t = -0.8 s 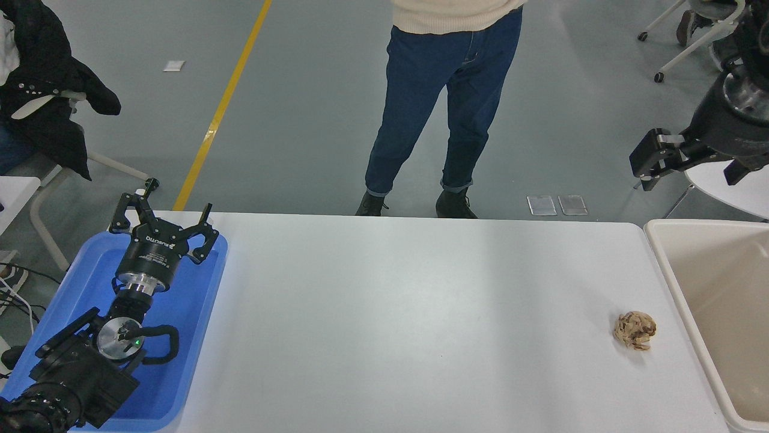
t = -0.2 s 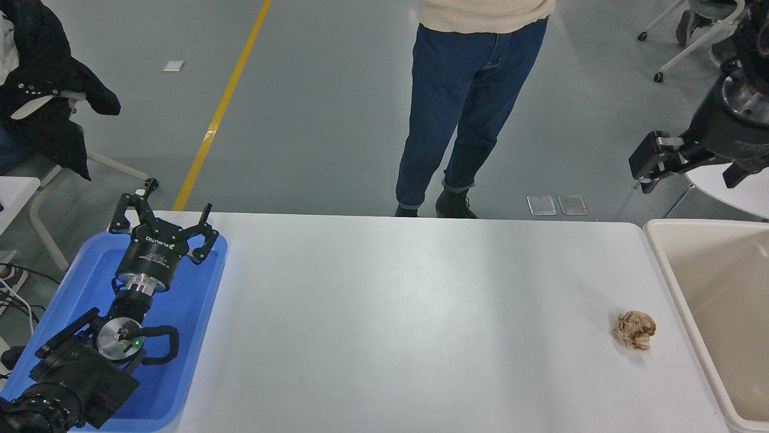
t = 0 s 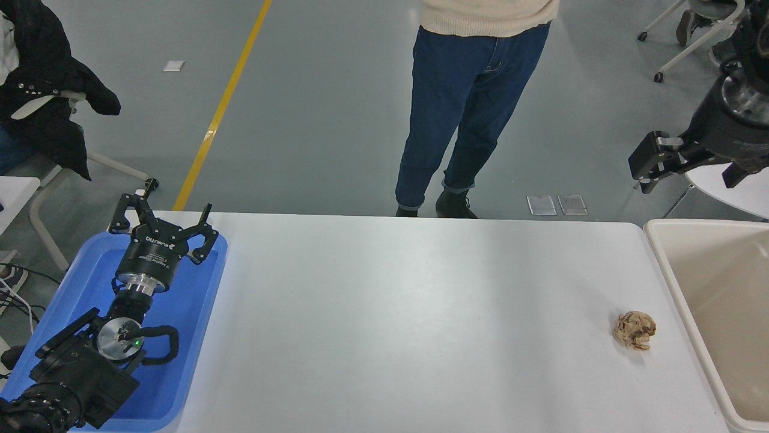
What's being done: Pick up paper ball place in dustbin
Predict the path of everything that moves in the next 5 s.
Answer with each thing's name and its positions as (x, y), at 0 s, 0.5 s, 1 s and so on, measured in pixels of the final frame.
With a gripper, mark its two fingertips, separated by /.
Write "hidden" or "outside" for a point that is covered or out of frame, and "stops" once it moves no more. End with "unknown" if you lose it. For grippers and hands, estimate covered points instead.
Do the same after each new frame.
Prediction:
crumpled brown paper ball: (634, 330) (634, 330) (634, 330) (634, 330) (634, 330) (634, 330) (634, 330) (634, 330) (637, 332) (639, 339) (648, 355)
robot's right gripper: (649, 190)/(727, 185) (647, 191)/(724, 187) (643, 206)/(718, 207) (674, 263)/(747, 271) (679, 278)/(744, 289) (652, 308)/(709, 325) (632, 310)/(683, 329) (615, 309)/(665, 326) (619, 317)/(668, 333) (641, 336)/(641, 336) (648, 349)/(648, 349)

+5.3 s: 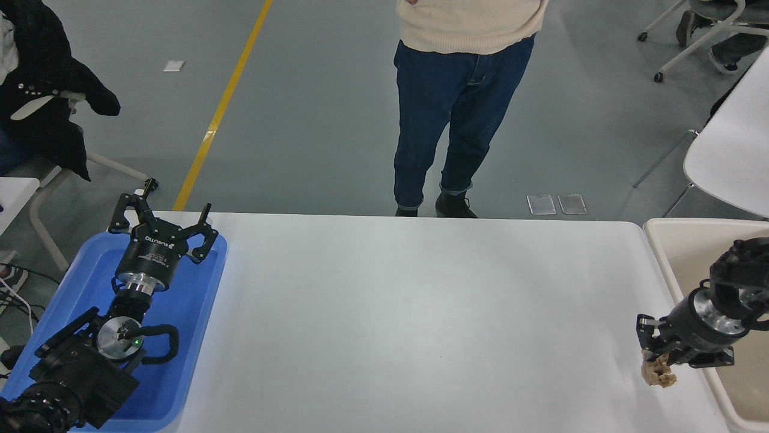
crumpled brown paper ball: (658, 369) (679, 307) (712, 231) (746, 216) hidden hidden hidden hidden (768, 332) hidden hidden
robot's right gripper: (657, 365)/(657, 365) (669, 295)/(669, 295) (706, 220)/(706, 220) (764, 215)/(764, 215) outside outside outside outside outside outside (735, 251)/(744, 298)

